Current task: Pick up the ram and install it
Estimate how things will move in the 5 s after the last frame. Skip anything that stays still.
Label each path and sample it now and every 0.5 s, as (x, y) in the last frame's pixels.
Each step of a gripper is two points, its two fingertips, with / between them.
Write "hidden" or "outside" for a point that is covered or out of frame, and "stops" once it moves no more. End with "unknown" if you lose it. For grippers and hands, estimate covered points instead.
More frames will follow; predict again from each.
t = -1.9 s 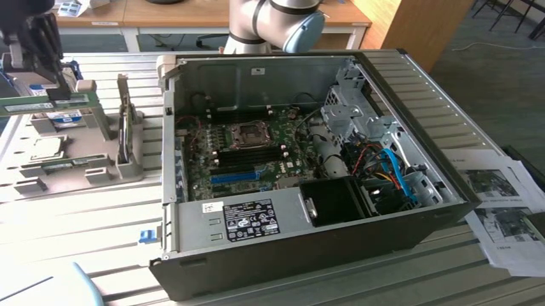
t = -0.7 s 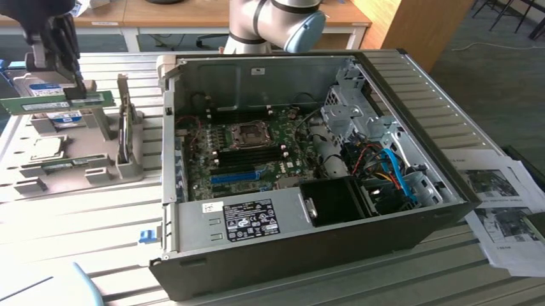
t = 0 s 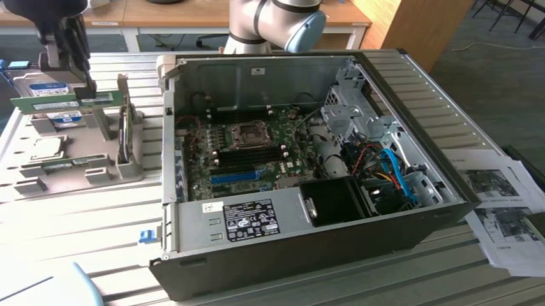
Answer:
green RAM stick: (68, 102) (75, 102) (82, 102) (89, 101) (97, 101) (105, 100) (113, 100) (121, 100) (129, 99) (138, 99) (146, 98)
black robot gripper: (87, 98)/(89, 94) (94, 98)/(95, 94) (100, 97)/(102, 94) (107, 97)/(109, 94) (115, 97)/(116, 93) (123, 96)/(124, 93) (131, 95)/(132, 92) (139, 95)/(140, 92) (147, 95)/(148, 91) (156, 94)/(156, 90) (164, 94)/(164, 90)

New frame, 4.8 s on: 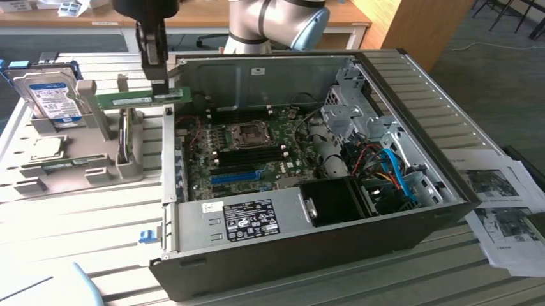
green RAM stick: (143, 99) (152, 98) (160, 98) (168, 97) (176, 96) (185, 96) (193, 96) (201, 95) (209, 95) (217, 94) (225, 94)
black robot gripper: (161, 94)/(161, 90) (169, 94)/(169, 90) (177, 93)/(177, 90) (185, 93)/(185, 89) (193, 92)/(193, 89) (202, 91)/(202, 88) (211, 91)/(211, 88) (219, 91)/(219, 87) (227, 90)/(227, 87) (236, 90)/(236, 86) (244, 89)/(244, 86)

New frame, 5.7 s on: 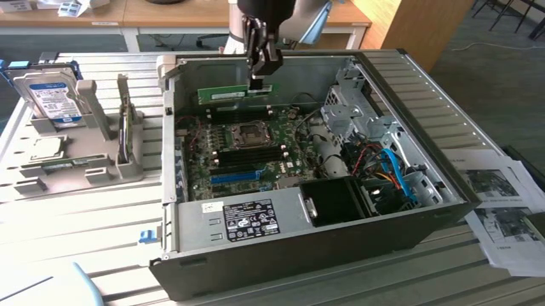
green RAM stick: (236, 94) (238, 93) (241, 93) (244, 93) stops
black robot gripper: (256, 88)/(255, 85) (259, 88)/(258, 85) (261, 88)/(261, 85) (264, 88)/(263, 85) stops

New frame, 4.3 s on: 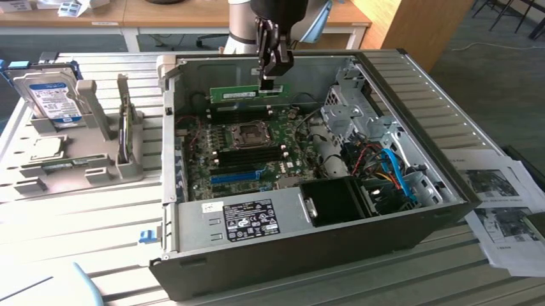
green RAM stick: (248, 94) (247, 94) (246, 94) (246, 94) (246, 94) (246, 96) (246, 98) (246, 101) (246, 102) stops
black robot gripper: (267, 89)/(267, 86) (267, 89)/(266, 86) (267, 89)/(266, 86) (266, 90)/(265, 86) (266, 91)/(265, 87) (266, 92)/(265, 88) (265, 94)/(264, 91) (265, 96)/(264, 93) (265, 98)/(264, 95) stops

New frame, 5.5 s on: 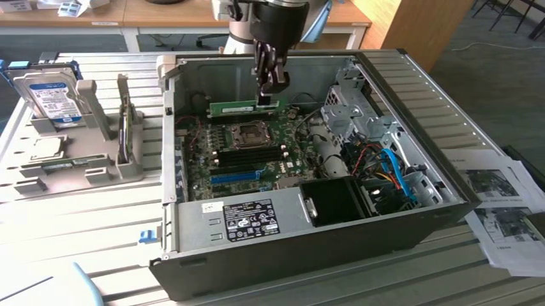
green RAM stick: (246, 108) (246, 109) (245, 110) (245, 112) (245, 114) (245, 116) (245, 119) (244, 122) (244, 126) (244, 130) (244, 133)
black robot gripper: (264, 104)/(263, 100) (264, 105)/(263, 102) (264, 106)/(263, 103) (264, 108)/(263, 105) (263, 110)/(262, 107) (263, 113)/(262, 109) (263, 116)/(262, 112) (262, 119)/(261, 116) (262, 123)/(261, 119) (261, 126)/(261, 123) (261, 129)/(260, 126)

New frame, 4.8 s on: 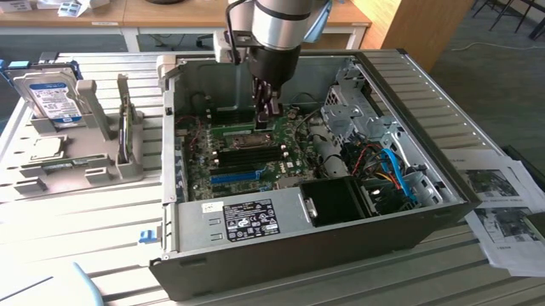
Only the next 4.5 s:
green RAM stick: (244, 132) (244, 134) (244, 137) (245, 138) (245, 140) (245, 142) (246, 143) (248, 143) stops
black robot gripper: (261, 128)/(261, 125) (261, 131)/(260, 128) (261, 133)/(260, 130) (261, 135)/(260, 132) (261, 137)/(260, 134) (261, 139)/(260, 136) (261, 140)/(260, 137) stops

